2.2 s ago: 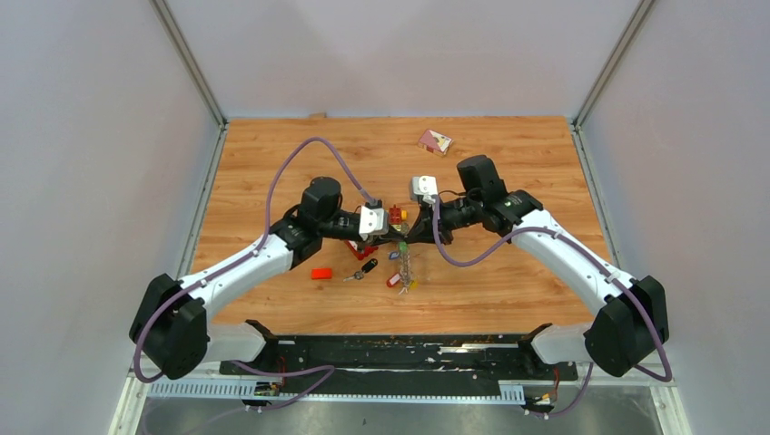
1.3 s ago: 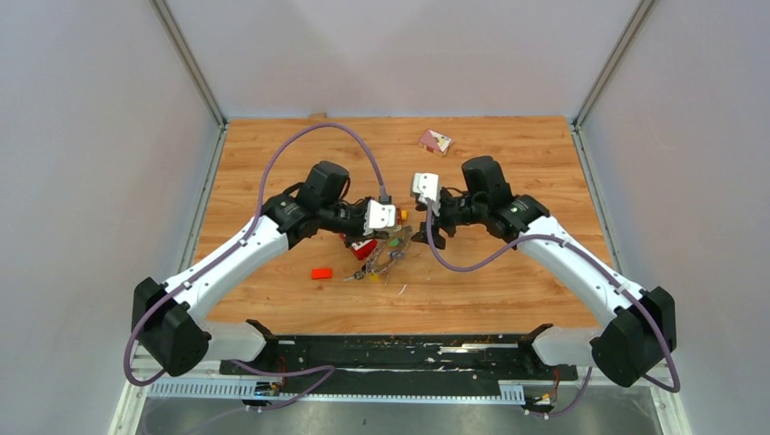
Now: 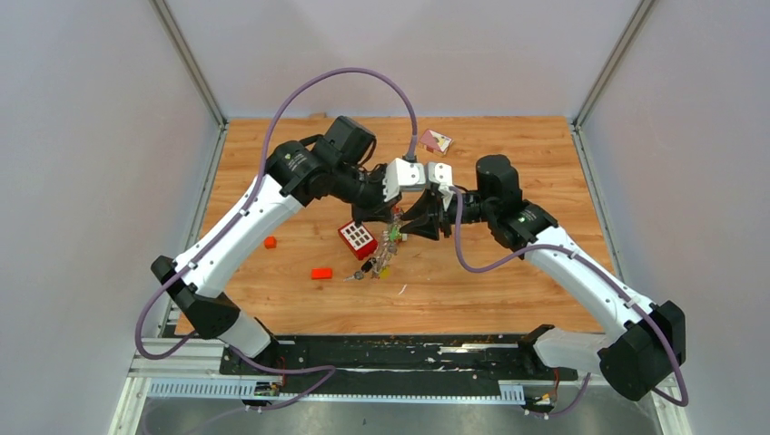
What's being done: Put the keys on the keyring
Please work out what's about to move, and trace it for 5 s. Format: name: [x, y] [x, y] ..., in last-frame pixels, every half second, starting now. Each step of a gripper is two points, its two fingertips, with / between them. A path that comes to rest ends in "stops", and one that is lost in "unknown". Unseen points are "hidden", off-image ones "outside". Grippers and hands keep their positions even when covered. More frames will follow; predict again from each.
large metal keyring with coloured tags: [389, 246] [371, 240] [375, 244] [378, 254] [381, 264] [392, 261] [397, 263] [401, 261] stops
robot's left gripper: [393, 221]/[393, 221] [368, 214]/[368, 214] [366, 220]/[366, 220] [383, 231]/[383, 231] [387, 233]/[387, 233] [389, 238]/[389, 238] [390, 238]/[390, 238] [382, 216]/[385, 234] [400, 220]/[400, 235] [402, 224]/[402, 232] [401, 227]/[401, 229]
robot's right gripper: [400, 228]/[400, 218] [408, 228]/[409, 219] [407, 229]/[408, 220] [402, 238]/[402, 229] [394, 243]/[393, 235] [393, 243]/[392, 235] [393, 240]/[393, 239] [401, 230]/[401, 229] stops

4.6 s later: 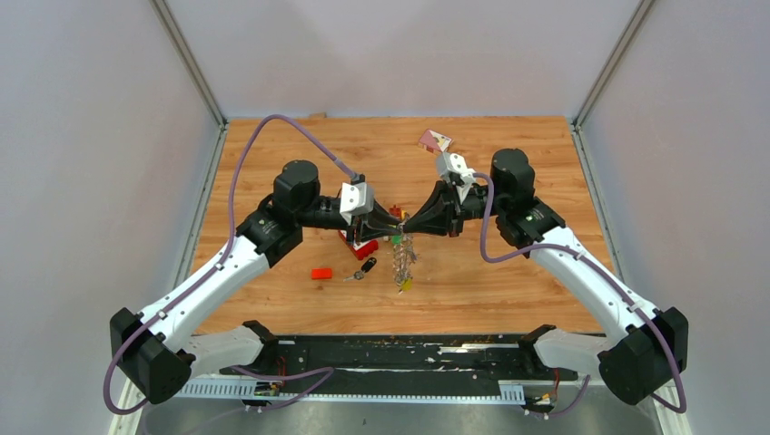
large metal keyring with coloured tags: [403, 258] [404, 260] [405, 258] [397, 253] [389, 244] [376, 251] [385, 256] [395, 260] stops
robot's left gripper: [402, 225]/[402, 231] [401, 226]/[401, 232] [401, 228]/[400, 233] [401, 225]/[401, 225] [387, 217]/[387, 217] [376, 224]/[376, 224] [390, 234]/[390, 234] [396, 235]/[396, 235] [397, 237]/[397, 237] [386, 222]/[387, 232] [394, 229]/[394, 240]
robot's right gripper: [403, 227]/[403, 226] [402, 227]/[402, 226] [402, 227]/[402, 226] [402, 227]/[402, 226] [413, 227]/[413, 212] [414, 230]/[415, 214] [403, 231]/[402, 223] [397, 240]/[396, 232] [396, 239]/[396, 237] [400, 238]/[400, 237] [402, 235]/[402, 234]

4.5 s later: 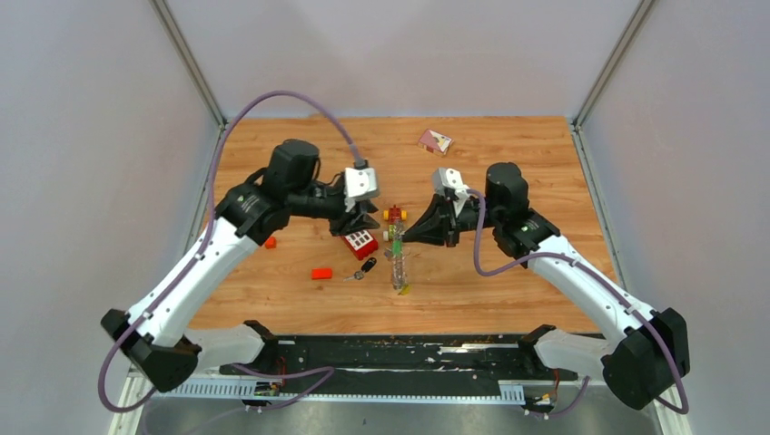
large metal keyring with coloured tags: [398, 262] [398, 261] [397, 261] [399, 262] [403, 264] [403, 263] [403, 262] [388, 267] [367, 274] [374, 268] [383, 266]
robot's left gripper: [380, 214]/[381, 227] [396, 231]/[396, 240] [399, 231]/[398, 239] [401, 231]/[401, 236] [402, 231]/[402, 232] [402, 230]/[402, 234] [402, 232]/[402, 234] [393, 240]/[393, 240] [369, 253]/[369, 253] [372, 248]/[372, 248] [382, 246]/[382, 246]
robot's right gripper: [401, 237]/[401, 236] [402, 235]/[402, 234] [402, 234]/[402, 233] [402, 234]/[402, 233] [402, 233]/[402, 232] [402, 233]/[402, 232] [402, 233]/[402, 232] [406, 241]/[405, 225] [411, 244]/[410, 224] [407, 248]/[406, 229] [407, 247]/[405, 229]

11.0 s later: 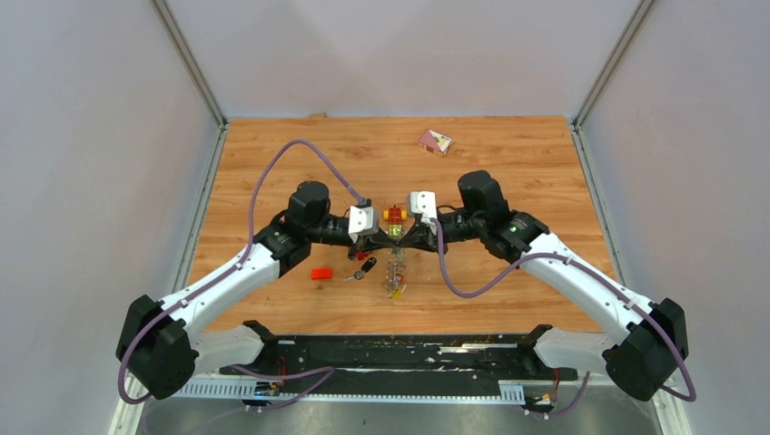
large metal keyring with coloured tags: [395, 270] [389, 261] [384, 239] [383, 193] [376, 185] [375, 191] [373, 195] [373, 193] [376, 197] [395, 218] [363, 234]
key with black tag: [363, 269] [363, 269] [363, 269] [363, 269] [363, 269] [363, 269] [363, 269] hidden hidden [403, 260] [405, 273]
robot's left gripper: [398, 245]/[398, 245] [392, 244]/[392, 244] [385, 221]/[385, 221] [384, 170]/[384, 170] [375, 161]/[375, 161] [373, 171]/[373, 171] [374, 181]/[374, 181] [375, 182]/[375, 182] [373, 188]/[373, 188] [380, 212]/[380, 212] [378, 211]/[378, 211]
robot's right gripper: [398, 244]/[398, 244] [400, 249]/[400, 230] [403, 249]/[402, 228] [386, 279]/[382, 261] [364, 279]/[360, 265] [367, 281]/[363, 272] [366, 276]/[363, 270] [365, 273]/[364, 271] [369, 273]/[369, 272] [403, 261]/[403, 261] [406, 274]/[405, 273]

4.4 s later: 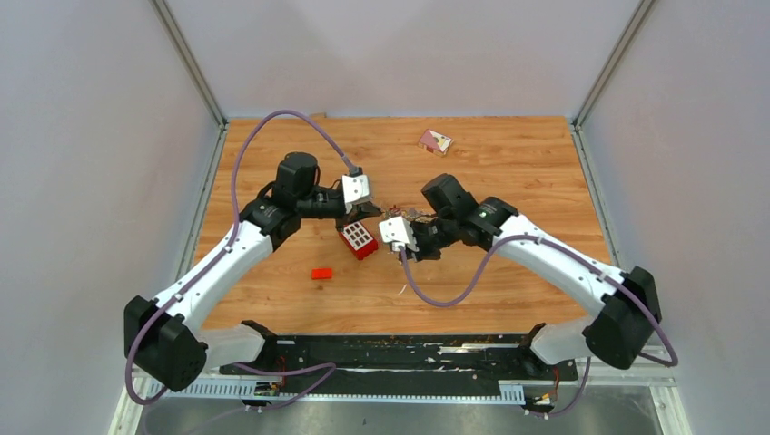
large metal keyring with coloured tags: [401, 216] [358, 232] [393, 251] [384, 269] [381, 287] [382, 289] stops
key with black tag: [403, 258] [404, 275] [411, 256] [409, 252] [402, 258] hidden hidden hidden hidden hidden hidden
robot's left gripper: [380, 211]/[380, 211] [378, 212]/[378, 212] [385, 228]/[385, 228] [386, 260]/[386, 260] [385, 269]/[385, 269] stops
robot's right gripper: [399, 259]/[399, 258] [406, 274]/[405, 274] [409, 254]/[409, 253] [409, 247]/[409, 246] [396, 262]/[396, 261] [393, 267]/[393, 267] stops

